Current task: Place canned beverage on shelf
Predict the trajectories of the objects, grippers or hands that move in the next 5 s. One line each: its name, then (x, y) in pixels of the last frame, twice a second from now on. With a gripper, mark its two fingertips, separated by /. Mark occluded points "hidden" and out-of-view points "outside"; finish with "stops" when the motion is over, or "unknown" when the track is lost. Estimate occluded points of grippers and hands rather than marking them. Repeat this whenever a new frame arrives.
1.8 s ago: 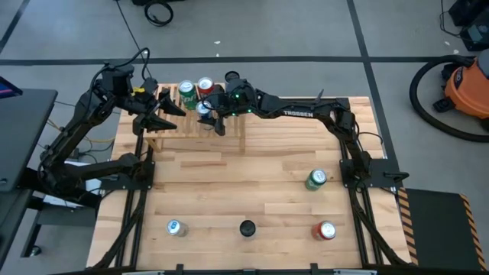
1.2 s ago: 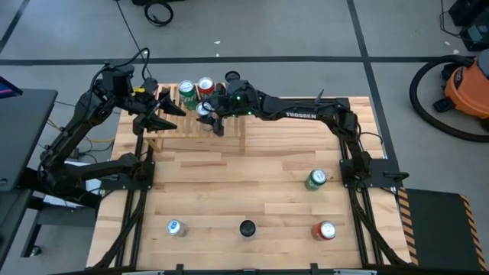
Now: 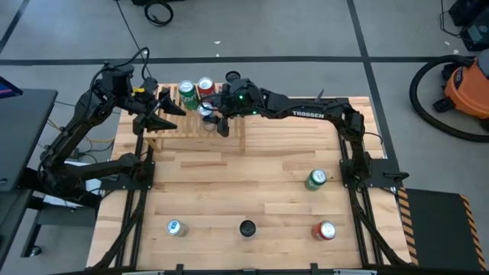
robot's left gripper: (185, 114)/(177, 126) (187, 106)/(183, 118) (188, 101)/(183, 113) (188, 102)/(183, 114) (188, 102)/(183, 114) (188, 102)/(183, 114) (188, 102)/(183, 114) (187, 104)/(183, 116) (184, 108)/(182, 122) (180, 122)/(178, 136) (183, 124)/(181, 138)
robot's right gripper: (204, 120)/(206, 108) (197, 118)/(200, 106) (193, 110)/(199, 98) (194, 115)/(198, 103) (195, 119)/(199, 107) (195, 122)/(198, 108) (193, 121)/(197, 104) (205, 114)/(209, 96) (232, 120)/(235, 100) (259, 118)/(263, 97) (267, 145)/(272, 125)

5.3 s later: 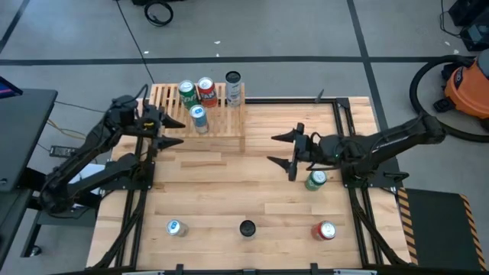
robot's left gripper: (186, 127)/(184, 140) (189, 123)/(188, 137) (189, 117)/(191, 131) (189, 117)/(191, 131) (189, 117)/(191, 131) (187, 110)/(191, 124) (184, 106)/(190, 119) (186, 108)/(191, 121) stops
robot's right gripper: (267, 157)/(271, 138) (272, 162)/(275, 143) (274, 167)/(277, 149) stops

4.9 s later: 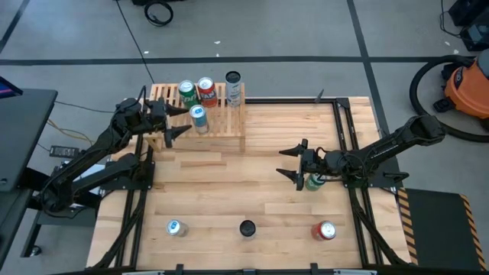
silver and blue slim can: (199, 119) (199, 119) (199, 119) (199, 119) (199, 119) (199, 119) (198, 119) (193, 119) (184, 117) (176, 112) (172, 109)
robot's left gripper: (189, 111)/(192, 125) (189, 110)/(192, 125) (192, 110)/(195, 126) (202, 109)/(205, 125) (204, 107)/(208, 123) (204, 109)/(207, 124) (204, 112)/(207, 122) (198, 114)/(201, 125) (188, 111)/(193, 121) (176, 104)/(184, 112) (172, 102)/(180, 111)

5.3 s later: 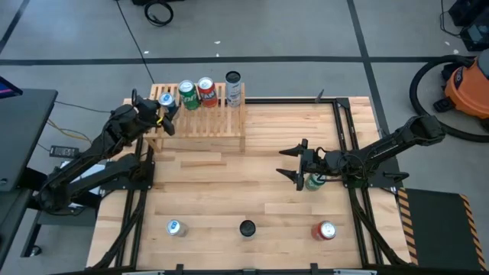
silver and blue slim can: (169, 107) (167, 104) (166, 100) stops
robot's left gripper: (169, 98)/(178, 106) (163, 95)/(174, 100) (163, 91)/(174, 95) (161, 91)/(173, 94) (161, 90)/(174, 94) (161, 89)/(174, 92) (159, 83)/(172, 87) (158, 75)/(171, 79) (174, 80)/(182, 92) (164, 86)/(171, 99) (174, 88)/(182, 99)

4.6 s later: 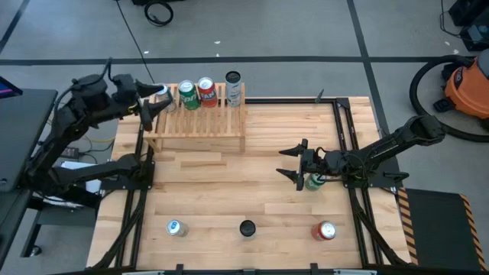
robot's left gripper: (165, 88)/(172, 101) (172, 85)/(182, 95) (167, 73)/(179, 82) (159, 76)/(173, 84) (158, 77)/(171, 82) (160, 81)/(173, 87) (157, 82)/(170, 87) (156, 82)/(175, 88) (153, 85)/(171, 92) (154, 87)/(172, 94) (155, 89)/(169, 94)
robot's right gripper: (276, 169)/(279, 152) (276, 167)/(279, 151) (276, 168)/(278, 153) (276, 172)/(277, 157) (277, 176)/(277, 162) stops

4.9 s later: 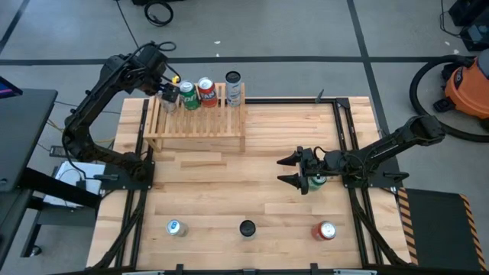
robot's left gripper: (155, 88)/(170, 93) (154, 89)/(166, 94) (155, 87)/(165, 96) (159, 87)/(166, 97) (165, 90)/(170, 102) (160, 91)/(166, 102) (157, 92)/(163, 103) (159, 92)/(162, 104) (160, 90)/(161, 102) (159, 89)/(160, 102) (160, 84)/(161, 97)

